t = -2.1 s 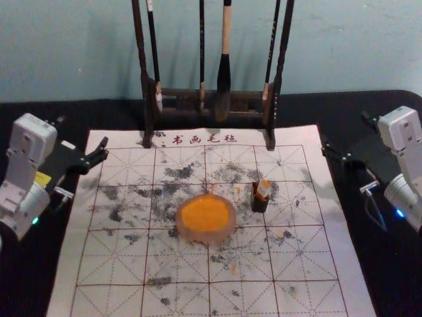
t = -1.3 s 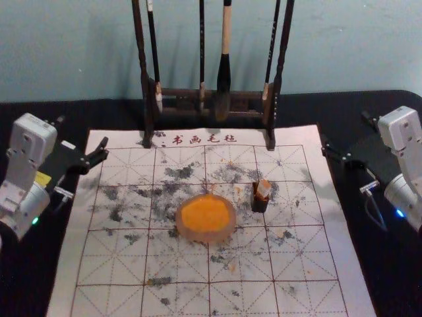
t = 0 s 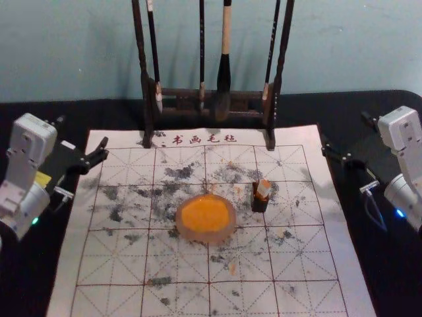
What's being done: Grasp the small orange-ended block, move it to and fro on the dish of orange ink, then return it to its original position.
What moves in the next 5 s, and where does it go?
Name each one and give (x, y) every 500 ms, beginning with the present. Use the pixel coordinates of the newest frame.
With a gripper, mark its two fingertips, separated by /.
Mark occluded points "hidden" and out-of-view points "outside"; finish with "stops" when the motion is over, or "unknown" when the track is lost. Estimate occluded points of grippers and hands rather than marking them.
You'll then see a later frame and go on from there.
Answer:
small orange-ended block: (262, 194) (262, 194) (262, 194) (262, 194) (262, 194) (262, 194) (262, 194) (262, 194) (261, 192) (261, 191) (263, 171)
robot's right gripper: (324, 135)/(362, 113) (314, 161)/(351, 139) (276, 214)/(308, 187) (251, 200)/(283, 175) (242, 192)/(273, 169) (240, 194)/(271, 170) (242, 190)/(267, 172) (251, 185)/(261, 177) (255, 183)/(259, 180) (255, 177)/(259, 174) (256, 156)/(260, 152)

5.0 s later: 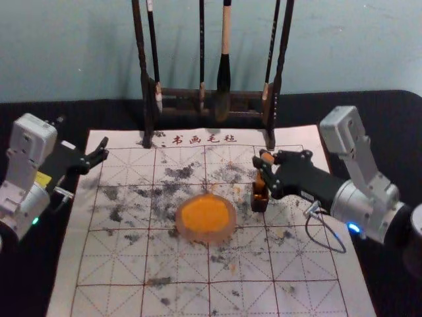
small orange-ended block: (263, 171) (234, 178) (210, 186) (207, 195) (204, 195) (203, 194) (209, 193) (215, 200) (208, 207) (197, 206) (198, 195)
robot's right gripper: (256, 156)/(260, 152) (219, 155)/(222, 151) (201, 177)/(204, 173) (197, 185)/(201, 181) (194, 184)/(197, 180) (194, 183)/(197, 179) (201, 182)/(204, 178) (209, 190)/(212, 186) (201, 200)/(204, 195) (185, 199)/(188, 195) (189, 185)/(192, 181)

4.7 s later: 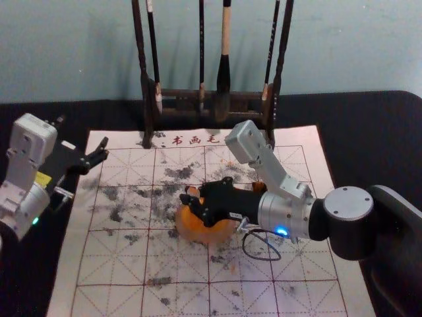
small orange-ended block: (192, 204) (202, 190) (211, 190) (216, 199) (208, 209) (196, 205) (197, 196) (206, 191) (210, 197) (212, 205) (199, 208)
robot's right gripper: (183, 195)/(186, 191) (194, 179)/(198, 175) (204, 178)/(208, 174) (209, 187)/(212, 184) (200, 200)/(203, 196) (186, 196)/(189, 192) (187, 185)/(190, 181) (199, 179)/(202, 175) (211, 183)/(214, 179) (207, 195)/(210, 191) (190, 199)/(193, 195)

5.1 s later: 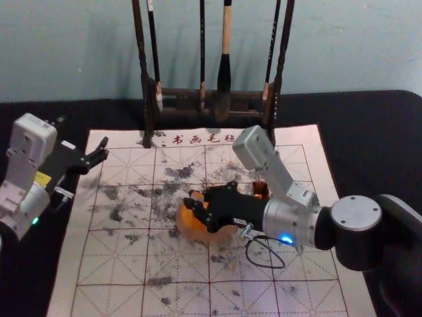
small orange-ended block: (195, 208) (196, 193) (202, 188) (204, 187) (217, 157) (260, 153) (270, 178) (267, 182) (265, 181) (264, 184) (263, 187)
robot's right gripper: (186, 198)/(190, 193) (187, 182)/(191, 178) (194, 177)/(197, 173) (194, 176)/(197, 172) (210, 141)/(214, 137) (254, 138)/(259, 135) (264, 163)/(268, 160) (261, 169)/(265, 166) (259, 166)/(264, 163) (258, 170)/(262, 167) (256, 177)/(260, 174)

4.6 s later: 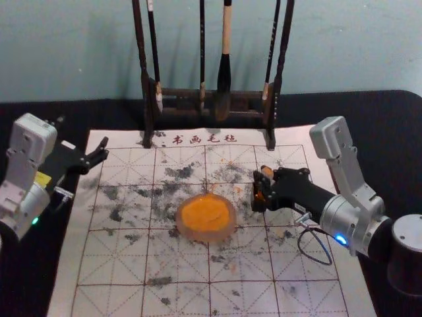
small orange-ended block: (264, 185) (263, 187) (262, 189) (261, 192) (261, 195) (265, 195) stops
robot's right gripper: (257, 171)/(262, 169) (256, 178)/(260, 175) (255, 179)/(260, 176) (254, 179)/(260, 174) (246, 183)/(266, 168) (241, 188)/(272, 165) (241, 182)/(273, 158) (285, 125)/(326, 108) (295, 158)/(334, 141) (296, 154)/(335, 138) (296, 153)/(335, 137)

